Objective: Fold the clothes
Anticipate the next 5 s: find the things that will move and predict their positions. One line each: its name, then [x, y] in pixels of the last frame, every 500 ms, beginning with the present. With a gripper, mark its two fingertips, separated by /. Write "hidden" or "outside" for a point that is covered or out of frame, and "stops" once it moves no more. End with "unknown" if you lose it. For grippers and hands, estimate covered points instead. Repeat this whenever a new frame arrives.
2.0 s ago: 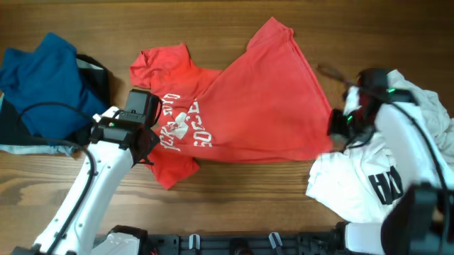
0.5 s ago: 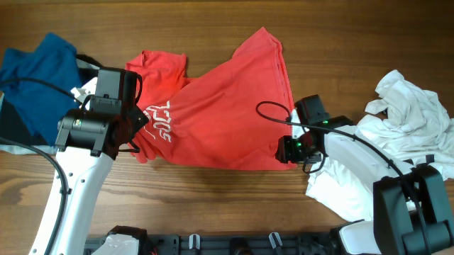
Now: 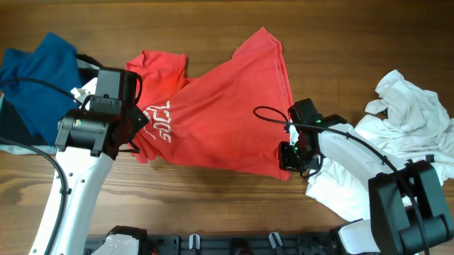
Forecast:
red soccer t-shirt: [217, 113] [222, 101] [231, 145] [241, 59] [215, 19] [220, 65] [219, 92] [218, 100] [215, 95] [212, 89] [209, 83]
robot's left gripper: [124, 123]/[124, 123] [113, 126]/[113, 126] [90, 108]/[90, 108] outside [123, 52]/[123, 52] [144, 121]/[144, 121] [132, 149]/[132, 149] [131, 161]/[131, 161] [131, 131]/[131, 131] [132, 113]/[132, 113] [132, 109]/[132, 109]
robot's right gripper: [284, 168]/[284, 168] [337, 113]/[337, 113] [376, 86]/[377, 86] outside [354, 31]/[354, 31] [336, 94]/[337, 94] [354, 140]/[354, 140] [352, 144]/[353, 144] [347, 126]/[347, 126] [348, 107]/[348, 107] [339, 99]/[339, 99]

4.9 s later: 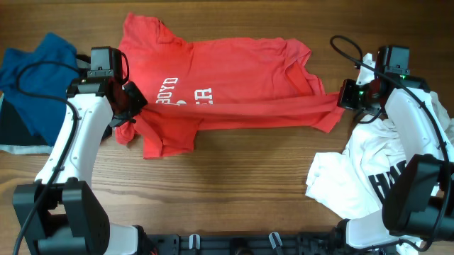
robot's left gripper: [132, 109]/[132, 109] [138, 114]/[138, 114] [124, 100]/[124, 100] [117, 99]/[133, 88] [136, 134]/[155, 122] [148, 136]/[148, 136] [141, 138]/[155, 129] [148, 137]/[148, 137] [130, 85]/[152, 69] [127, 118]/[144, 106] [126, 131]/[140, 122]
robot's right gripper: [341, 99]/[341, 99] [337, 103]/[337, 103] [338, 100]/[338, 100] [331, 96]/[339, 98] [326, 109]/[335, 113] [326, 112]/[335, 115] [326, 113]/[335, 116] [326, 114]/[334, 117] [326, 114]/[334, 117] [326, 117]/[334, 120] [322, 112]/[334, 116]

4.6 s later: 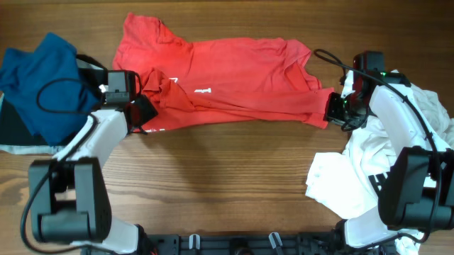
red soccer t-shirt: [208, 79] [205, 83] [202, 88] stops
robot's left gripper: [129, 119]/[145, 108] [122, 138]/[136, 128] [121, 142]/[134, 132] stops
robot's right gripper: [325, 118]/[334, 121] [322, 108]/[334, 112] [297, 78]/[306, 77] [288, 53]/[301, 55] [299, 55]/[299, 55] [342, 32]/[348, 34] [282, 69]/[294, 70] [295, 72]/[295, 72] [330, 64]/[339, 68] [297, 80]/[306, 81] [316, 75]/[316, 75]

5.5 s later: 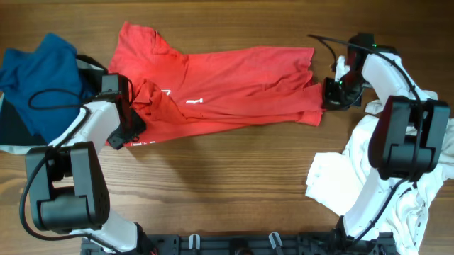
red soccer t-shirt: [202, 88] [202, 88] [206, 101] [208, 111] stops
robot's left gripper: [120, 142]/[134, 132] [120, 142]/[134, 132] [132, 146]/[132, 146] [130, 161]/[130, 161] [124, 164]/[130, 160] stops
robot's right gripper: [324, 106]/[327, 107] [313, 118]/[318, 120] [340, 127]/[340, 127] [362, 116]/[364, 116] [324, 128]/[331, 130] [326, 129]/[326, 129] [333, 117]/[333, 117] [330, 118]/[336, 119] [328, 125]/[334, 126] [329, 128]/[329, 128] [320, 98]/[320, 98]

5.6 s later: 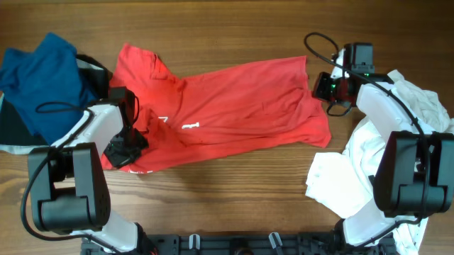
red soccer t-shirt: [208, 113] [206, 115] [206, 115] [206, 115] [206, 115] [206, 115] [206, 115] [207, 115] [209, 116] [211, 118] [219, 121]
robot's left gripper: [128, 162]/[128, 162] [116, 173]/[137, 159] [173, 138]/[197, 132] [197, 140]/[217, 145] [195, 138]/[214, 143] [198, 137]/[210, 141] [198, 131]/[198, 131] [175, 126]/[186, 127] [149, 152]/[161, 148] [147, 161]/[161, 155] [154, 163]/[166, 158]
robot's right gripper: [319, 92]/[319, 92] [322, 117]/[322, 117] [317, 127]/[317, 127] [326, 129]/[327, 129] [326, 129]/[327, 129] [326, 129]/[327, 129] [326, 129]/[327, 129] [326, 129]/[327, 129] [316, 125]/[327, 130] [319, 138]/[319, 138] [344, 149]/[344, 150]

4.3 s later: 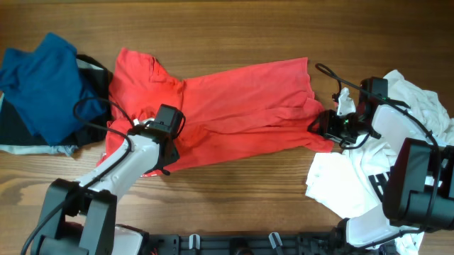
red soccer t-shirt: [209, 117] [215, 120] [226, 123] stops
robot's left gripper: [148, 160]/[161, 155] [147, 162]/[163, 155] [140, 141]/[167, 131] [122, 88]/[148, 78] [123, 75]/[146, 69] [138, 85]/[141, 85] [139, 84]/[141, 83] [128, 81]/[145, 74] [143, 83]/[143, 83] [141, 75]/[141, 75] [141, 76]/[141, 76]
robot's right gripper: [309, 129]/[323, 135] [334, 146]/[334, 147] [350, 131]/[359, 136] [341, 123]/[351, 128] [334, 122]/[345, 127] [339, 102]/[348, 106] [324, 71]/[339, 76] [320, 75]/[338, 80] [321, 74]/[339, 79] [322, 66]/[341, 71] [325, 71]/[326, 71]

